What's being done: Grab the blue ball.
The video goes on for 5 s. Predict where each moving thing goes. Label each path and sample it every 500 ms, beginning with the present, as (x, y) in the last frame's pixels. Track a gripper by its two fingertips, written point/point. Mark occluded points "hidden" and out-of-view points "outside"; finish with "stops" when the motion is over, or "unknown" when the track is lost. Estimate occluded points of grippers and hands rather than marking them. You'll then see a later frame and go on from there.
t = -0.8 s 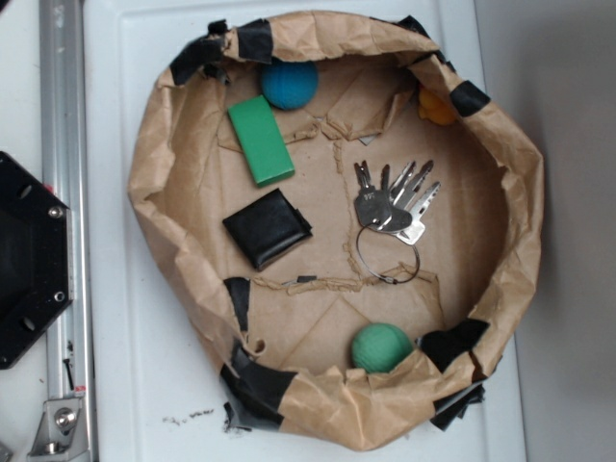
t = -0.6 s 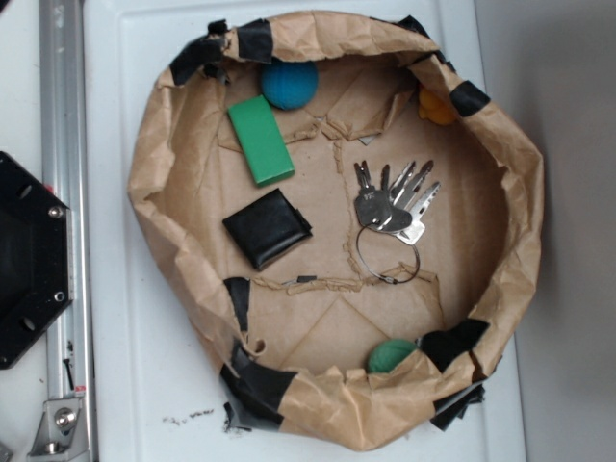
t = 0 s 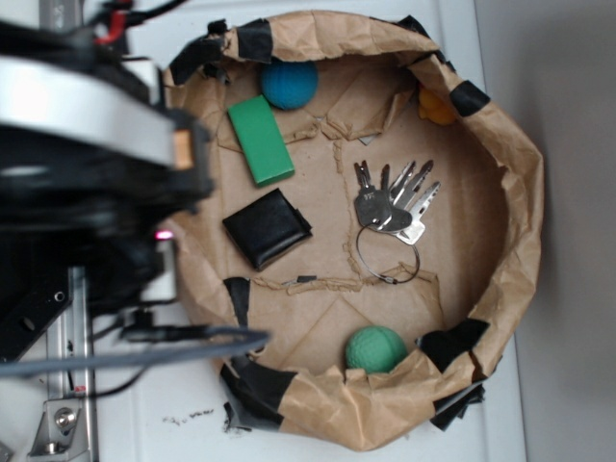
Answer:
green ball: (376, 355) (374, 345) (366, 330) stops
brown paper bag: (336, 227) (336, 227) (338, 225) (343, 224) (345, 223) (345, 222) (346, 221) (346, 220) (344, 216) stops
black robot gripper: (144, 72)/(159, 284) (279, 79)/(272, 225) (303, 67)/(308, 197) (279, 63)/(312, 165) (274, 63)/(316, 159) (278, 63)/(322, 154) (281, 63)/(327, 149) (287, 61)/(336, 140) (303, 53)/(354, 120) (311, 53)/(348, 100) (313, 50)/(345, 94)

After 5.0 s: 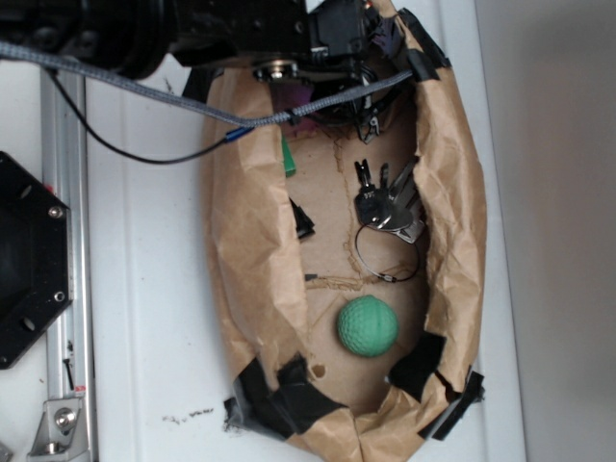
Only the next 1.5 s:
brown paper bag: (345, 214) (342, 218) (340, 223) (338, 227)
black robot gripper: (313, 50)/(345, 94) (337, 77)/(361, 128) (361, 104)/(377, 161) (380, 125)/(390, 188)

